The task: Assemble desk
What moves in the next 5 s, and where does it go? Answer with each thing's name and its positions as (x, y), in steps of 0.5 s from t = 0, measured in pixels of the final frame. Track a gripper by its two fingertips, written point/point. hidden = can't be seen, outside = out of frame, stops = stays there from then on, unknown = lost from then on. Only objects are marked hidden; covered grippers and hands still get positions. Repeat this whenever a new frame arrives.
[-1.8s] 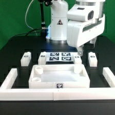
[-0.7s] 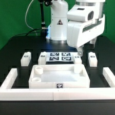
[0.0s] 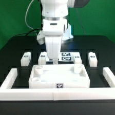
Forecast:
white square tabletop: (59, 77) (59, 77) (59, 77) (59, 77) (58, 78) (65, 79) (76, 80) (83, 80) stops
gripper: (56, 63)/(57, 55) (55, 66)/(54, 59) (61, 73)/(62, 65) (59, 72)/(60, 67) (59, 70)/(59, 69) (60, 70)/(60, 69) (74, 71)/(74, 70) (79, 72)/(78, 72) (79, 74)/(78, 70) (79, 77)/(77, 68) (79, 76)/(77, 67)

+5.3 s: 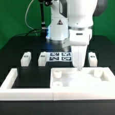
white table leg: (93, 59) (93, 59) (93, 59) (93, 59) (93, 59) (93, 59) (93, 59) (93, 59) (94, 59) (95, 57) (97, 46)
gripper: (80, 70)/(81, 62) (83, 65)/(91, 58) (86, 60)/(100, 57) (88, 59)/(104, 57) (90, 58)/(105, 57) (90, 56)/(105, 56) (90, 57)/(105, 57) (90, 59)/(104, 59) (94, 59)/(100, 59) (94, 58)/(100, 58) (96, 43)/(103, 43)

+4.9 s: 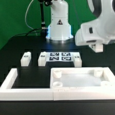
white table leg: (96, 46) (99, 47) (105, 43) (104, 49) (105, 49) (106, 57) (108, 63) (109, 66) (111, 68) stops
gripper: (95, 43)/(102, 42) (98, 43)/(105, 42) (102, 37)/(110, 35) (101, 37)/(109, 36) (101, 35)/(109, 34) (101, 46)/(109, 45) (103, 50)/(111, 49) (105, 53)/(113, 51) (106, 55)/(114, 54) (105, 56)/(113, 55) (100, 57)/outside

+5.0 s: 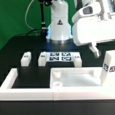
white table leg: (110, 69) (110, 69) (110, 69) (110, 69) (110, 69) (109, 69) (108, 68) stops
gripper: (100, 57)/outside (101, 57)/outside (107, 58)/outside (101, 62)/outside (101, 62)/outside (105, 61)/outside (104, 60)/(114, 61) (105, 59)/(111, 62) (100, 59)/outside (96, 61)/outside (102, 64)/outside

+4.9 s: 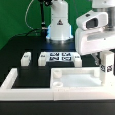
white table leg: (107, 68) (108, 68) (107, 68) (106, 68) (106, 68) (106, 68) (106, 68) (107, 68) (110, 68) (108, 69) (108, 69)
gripper: (101, 64)/outside (105, 62)/(114, 62) (102, 61)/(111, 63) (100, 61)/(110, 63) (99, 61)/outside (96, 63)/outside (102, 62)/(111, 61) (102, 61)/(111, 62) (107, 59)/(111, 62) (101, 61)/outside (98, 63)/outside

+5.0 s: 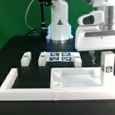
gripper: (98, 63)/outside (104, 64)/outside (104, 63)/(111, 65) (106, 62)/(113, 64) (100, 61)/outside (98, 63)/outside (103, 63)/(113, 63) (106, 62)/(113, 64) (103, 61)/outside (98, 63)/outside (98, 64)/outside

